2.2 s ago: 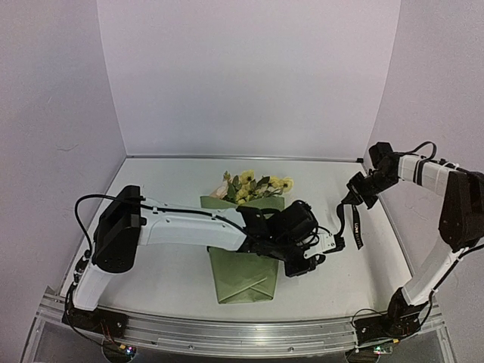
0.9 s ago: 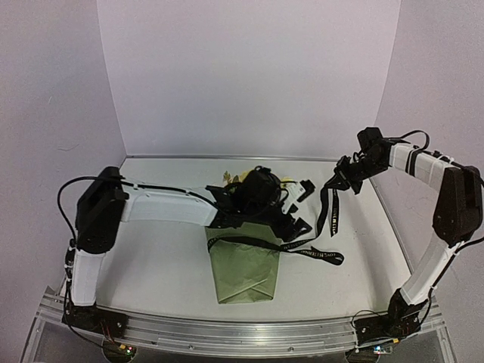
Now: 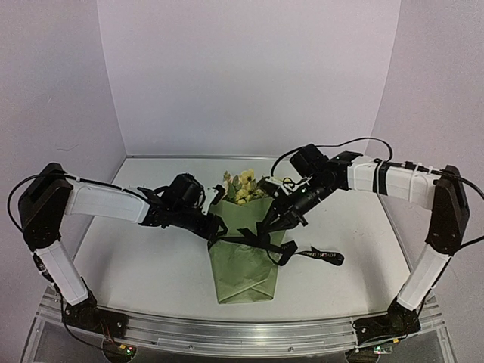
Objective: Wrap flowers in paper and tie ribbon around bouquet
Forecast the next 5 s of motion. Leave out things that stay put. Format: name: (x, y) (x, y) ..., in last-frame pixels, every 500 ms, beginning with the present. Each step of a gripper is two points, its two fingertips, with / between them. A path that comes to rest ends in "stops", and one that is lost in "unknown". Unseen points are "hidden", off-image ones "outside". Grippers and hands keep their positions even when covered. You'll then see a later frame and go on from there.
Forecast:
black printed ribbon: (272, 247) (274, 253) (274, 258) (275, 263) (276, 265) (276, 265) (278, 262) (278, 254) stops
left gripper: (220, 236)/(227, 231) (224, 244)/(231, 238) (224, 246)/(231, 240) (224, 247)/(230, 241) (223, 247)/(229, 241) (223, 247)/(229, 241) (222, 246)/(227, 240) (222, 246)/(227, 240) (224, 242)/(229, 237) (226, 239)/(231, 234) (228, 236)/(232, 231)
right gripper: (260, 229)/(263, 232) (262, 244)/(269, 249) (266, 248)/(275, 252) (270, 252)/(280, 255) (270, 256)/(281, 259) (271, 259)/(281, 262) (279, 250)/(286, 253) (278, 226)/(282, 229) (265, 228)/(269, 232) (252, 230)/(257, 234) (242, 234)/(247, 238)

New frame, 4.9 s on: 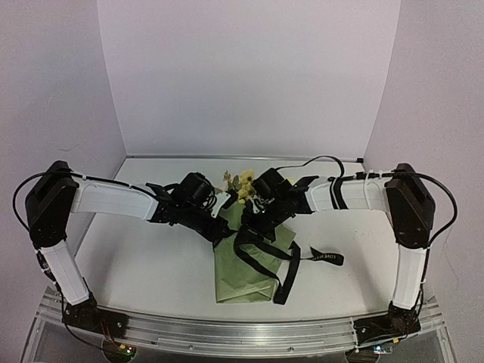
left gripper: (228, 236)/(233, 231) (226, 234)/(230, 229) (224, 241)/(229, 236) (223, 248)/(228, 243) stops
right gripper: (241, 232)/(247, 236) (243, 242)/(249, 245) (244, 240)/(250, 243) (247, 235)/(254, 238) (247, 244)/(254, 249) (240, 266)/(249, 275) (242, 268)/(249, 275) (244, 270)/(249, 275) (255, 259)/(260, 262) (258, 248)/(263, 250) (255, 239)/(260, 241)

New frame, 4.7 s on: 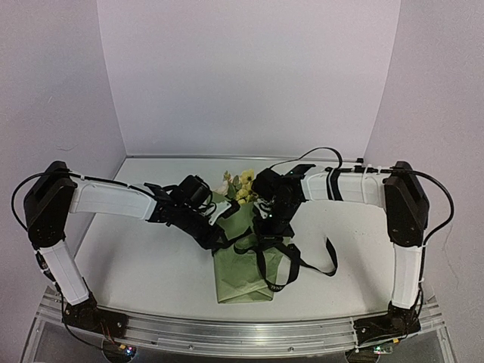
black printed ribbon: (276, 255) (276, 253) (274, 253) (271, 253) (271, 254) (271, 254) (271, 254) (266, 254) (262, 252) (256, 245) (246, 241)
left gripper: (224, 248)/(229, 244) (224, 249)/(230, 242) (222, 250)/(230, 240) (221, 246)/(230, 236) (224, 236)/(230, 232) (226, 231)/(230, 230) (226, 232)/(230, 231) (214, 219)/(218, 218) (204, 212)/(208, 210) (198, 192)/(202, 190) (156, 202)/(159, 200)
right gripper: (257, 244)/(262, 247) (253, 236)/(259, 239) (255, 234)/(260, 236) (267, 236)/(273, 239) (291, 238)/(298, 244) (307, 239)/(315, 247) (315, 240)/(322, 247) (325, 251)/(338, 253) (329, 260)/(336, 261) (328, 251)/(334, 252) (335, 240)/(339, 241)

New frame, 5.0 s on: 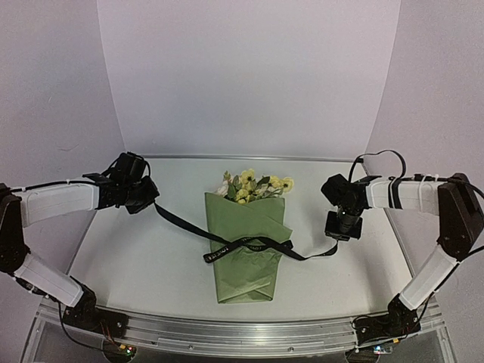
black printed ribbon: (245, 241) (240, 241) (237, 241) stops
left gripper: (153, 203)/(156, 200) (137, 220)/(140, 218) (130, 230)/(133, 228) (153, 216)/(157, 211) (177, 208)/(182, 202) (190, 248)/(200, 240) (191, 260)/(199, 255) (191, 258)/(199, 251) (192, 255)/(199, 247) (193, 251)/(200, 242) (194, 247)/(200, 239)
right gripper: (335, 239)/(340, 240) (339, 239)/(344, 240) (340, 239)/(346, 240) (324, 238)/(338, 239) (306, 246)/(320, 248) (298, 248)/(313, 256) (298, 248)/(313, 256) (294, 252)/(307, 259) (289, 256)/(300, 263) (286, 255)/(295, 263) (286, 246)/(294, 252)

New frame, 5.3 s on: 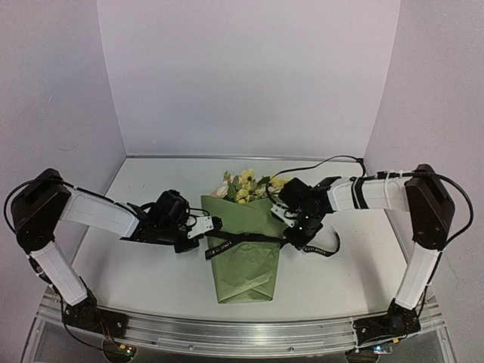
bouquet in green paper: (246, 234) (246, 234) (250, 232) (251, 228) (247, 224) (243, 221) (243, 221) (247, 227) (250, 231) stops
left gripper: (195, 244)/(200, 237) (192, 242)/(197, 236) (181, 235)/(184, 231) (162, 227)/(165, 224) (143, 221)/(146, 217) (124, 214)/(126, 210) (123, 213)/(125, 209) (124, 210)/(127, 200) (156, 217)/(164, 208) (180, 230)/(190, 223) (189, 243)/(197, 236)
right gripper: (287, 240)/(293, 245) (299, 237)/(305, 240) (332, 246)/(337, 248) (350, 251)/(355, 254) (351, 251)/(355, 254) (352, 250)/(355, 254) (354, 250)/(357, 254) (360, 249)/(369, 258) (353, 244)/(370, 253) (341, 242)/(361, 248) (334, 242)/(354, 248)

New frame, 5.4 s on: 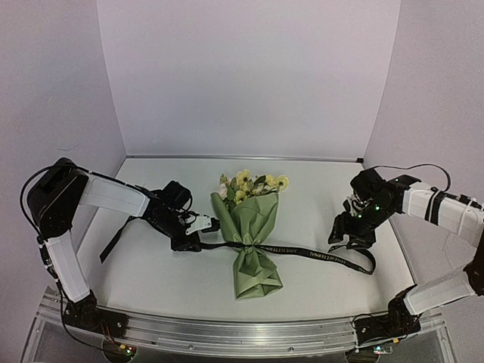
black printed ribbon: (243, 245) (245, 247) (248, 249) (250, 250) (252, 251) (253, 252) (256, 253) stops
left gripper: (196, 252)/(203, 245) (209, 249)/(217, 242) (223, 247)/(231, 239) (237, 246)/(244, 239) (255, 253)/(261, 247) (264, 270)/(270, 263) (270, 276)/(276, 272) (272, 278)/(278, 276) (271, 272)/(276, 268) (270, 265)/(276, 259) (271, 265)/(276, 259)
right gripper: (329, 242)/(348, 248) (303, 252)/(317, 258) (278, 262)/(286, 267) (265, 265)/(271, 271) (285, 260)/(292, 268) (304, 261)/(310, 270) (310, 261)/(316, 269) (312, 262)/(319, 270) (308, 262)/(315, 268) (318, 257)/(327, 263) (347, 253)/(361, 257)

